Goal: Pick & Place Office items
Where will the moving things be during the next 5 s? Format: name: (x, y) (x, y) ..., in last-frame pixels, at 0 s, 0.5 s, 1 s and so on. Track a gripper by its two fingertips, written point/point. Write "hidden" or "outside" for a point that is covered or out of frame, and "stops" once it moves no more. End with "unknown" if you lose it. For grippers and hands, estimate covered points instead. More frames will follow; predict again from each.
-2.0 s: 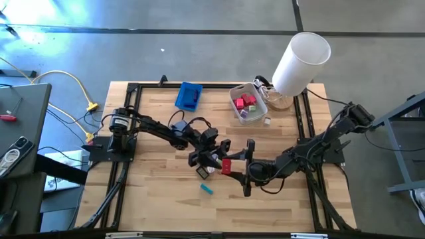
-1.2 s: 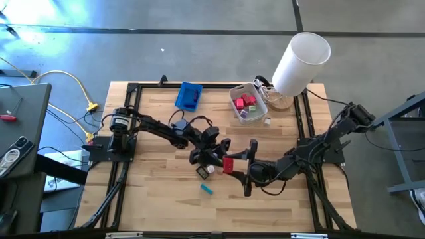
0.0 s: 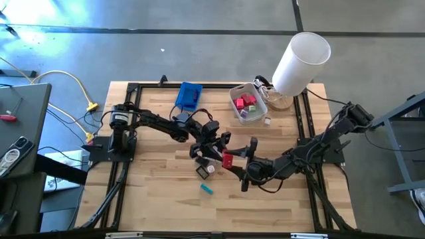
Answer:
red rectangular box: (227, 160) (231, 169) (233, 169) (233, 164) (233, 158) (232, 157) (231, 156) (230, 154) (228, 152) (226, 152) (224, 152)
robot's left gripper: (230, 155)/(224, 158) (231, 152)/(217, 159) (231, 142)/(217, 150) (232, 130)/(227, 143) (227, 129)/(224, 142) (229, 130)/(226, 145) (229, 136)/(227, 151) (228, 140)/(225, 156) (228, 146)/(225, 162) (233, 145)/(230, 161) (235, 145)/(232, 161)
robot's right gripper: (224, 168)/(226, 157) (225, 170)/(226, 159) (231, 174)/(233, 163) (232, 174)/(234, 164) (230, 163)/(232, 153) (228, 160)/(231, 151) (228, 160)/(231, 151) (225, 160)/(228, 150) (224, 155)/(227, 146) (222, 158)/(224, 148) (221, 159)/(223, 148)

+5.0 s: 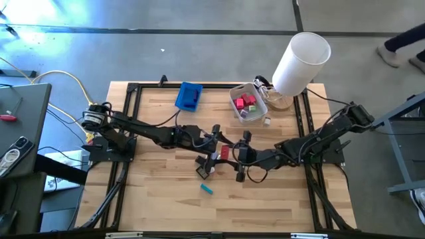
red rectangular box: (224, 152) (224, 152) (224, 151) (224, 153) (224, 152) (222, 147) (218, 131) stops
robot's left gripper: (235, 145)/(232, 161) (234, 148)/(232, 158) (234, 149)/(232, 159) (234, 150)/(232, 160) (233, 150)/(232, 160) (229, 145)/(228, 154) (223, 127)/(225, 136) (217, 124)/(221, 132) (217, 124)/(221, 133) (216, 123)/(220, 131) (219, 125)/(223, 134)
robot's right gripper: (221, 159)/(223, 148) (221, 159)/(223, 148) (223, 159)/(226, 146) (224, 161)/(227, 148) (224, 164)/(229, 144) (236, 161)/(244, 143) (235, 161)/(244, 143) (228, 162)/(235, 143) (220, 155)/(227, 138) (217, 144)/(225, 128) (215, 143)/(222, 126)

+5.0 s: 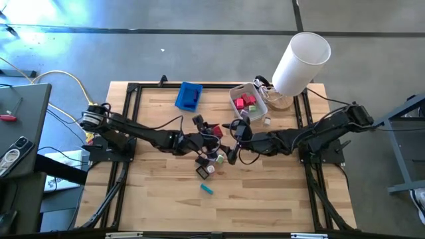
robot's right gripper: (215, 143)/(222, 126) (216, 142)/(223, 127) (216, 141)/(224, 126) (217, 144)/(225, 130) (216, 147)/(223, 133) (216, 147)/(222, 134) (214, 140)/(222, 127) (215, 136)/(222, 126) (217, 132)/(220, 128) (217, 134)/(220, 130) (216, 136)/(219, 130)

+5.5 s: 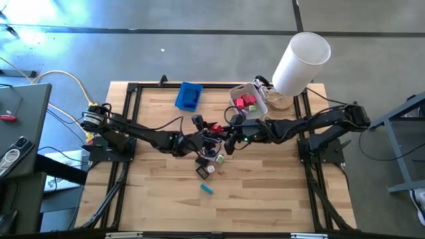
red rectangular box: (216, 130) (217, 132) (219, 133) (243, 116) (250, 104) hidden hidden hidden hidden hidden (250, 103)
robot's left gripper: (219, 123)/(222, 133) (220, 124)/(223, 133) (221, 124)/(224, 138) (216, 121)/(220, 137) (213, 116)/(217, 130) (213, 118)/(216, 132) (212, 125)/(214, 139) (212, 131)/(214, 146) (212, 139)/(213, 153) (212, 136)/(214, 150) (208, 135)/(211, 149)
robot's right gripper: (216, 133)/(218, 129) (216, 137)/(218, 133) (217, 138)/(219, 134) (236, 123)/(240, 119) (257, 105)/(261, 103) (251, 104)/(255, 101) (252, 100)/(256, 98) (251, 102)/(254, 99) (248, 106)/(255, 102) (246, 105)/(254, 100) (251, 121)/(255, 114)

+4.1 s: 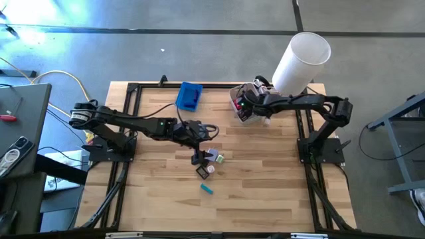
robot's left gripper: (212, 139)/(213, 154) (212, 135)/(214, 149) (208, 136)/(211, 150) (195, 143)/(198, 156) (193, 144)/(192, 160) (199, 149)/(193, 163) (203, 154)/(198, 168) (203, 154)/(198, 166) (202, 159)/(200, 165) (199, 159)/(198, 165) (189, 128)/(192, 133)
robot's right gripper: (248, 107)/(255, 102) (247, 104)/(254, 99) (253, 128)/(257, 121) (262, 148)/(265, 140) (255, 152)/(259, 144) (253, 156)/(256, 147) (250, 156)/(253, 147) (250, 162)/(252, 153) (249, 163)/(251, 153) stops

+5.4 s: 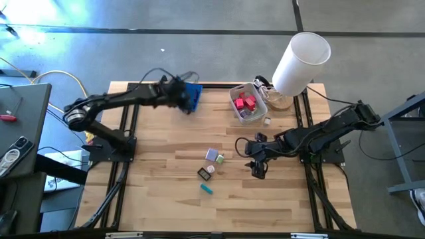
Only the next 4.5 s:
robot's left gripper: (182, 99)/(187, 102) (183, 96)/(188, 97) (183, 97)/(190, 99) (185, 96)/(191, 98) (191, 104)/(195, 109) (188, 124)/(191, 131) (187, 141)/(189, 149) (189, 140)/(191, 148) stops
robot's right gripper: (246, 165)/(247, 155) (244, 162)/(245, 152) (242, 162)/(243, 152) (242, 162)/(243, 152) (242, 163)/(243, 153) (241, 169)/(239, 159) (227, 164)/(223, 155) (225, 165)/(220, 158) stops

